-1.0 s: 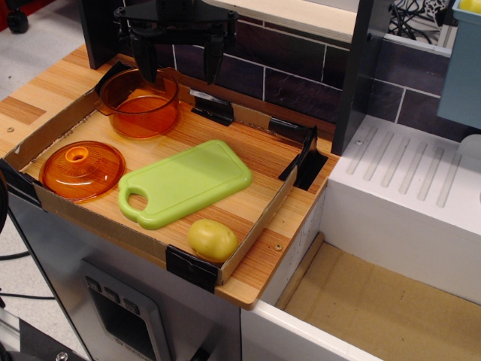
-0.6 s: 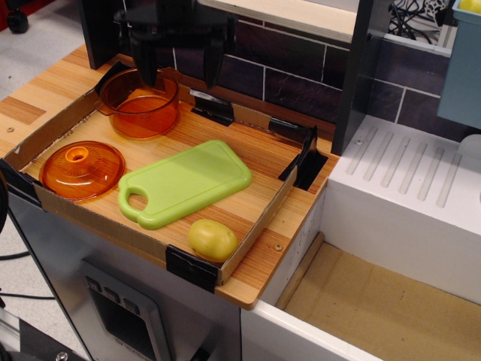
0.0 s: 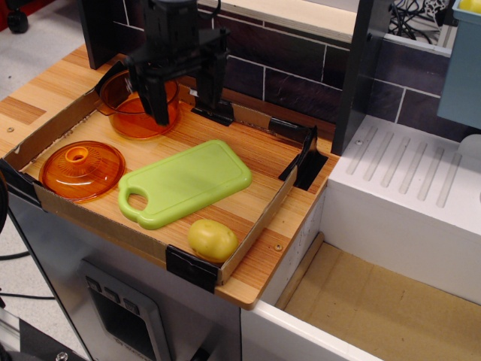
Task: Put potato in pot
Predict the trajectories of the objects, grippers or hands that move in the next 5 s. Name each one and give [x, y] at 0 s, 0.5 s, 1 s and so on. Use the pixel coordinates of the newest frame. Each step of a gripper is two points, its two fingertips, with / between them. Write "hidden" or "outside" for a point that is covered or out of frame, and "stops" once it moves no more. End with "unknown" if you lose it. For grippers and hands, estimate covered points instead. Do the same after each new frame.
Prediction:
yellow potato: [213, 240] [213, 240] [213, 240] [216, 237] [221, 231] [203, 194] [173, 134] [158, 98] [141, 81] [145, 98] [144, 91]
black robot gripper: [163, 124]/[212, 107] [172, 182]/[223, 159] [186, 212]/[237, 187] [201, 245]/[248, 216] [208, 265]/[250, 232] [197, 225]/[229, 196] [168, 163]/[196, 139] [156, 125]/[179, 104] [141, 108]/[160, 88] [140, 102]/[162, 79] [129, 92]/[156, 66]

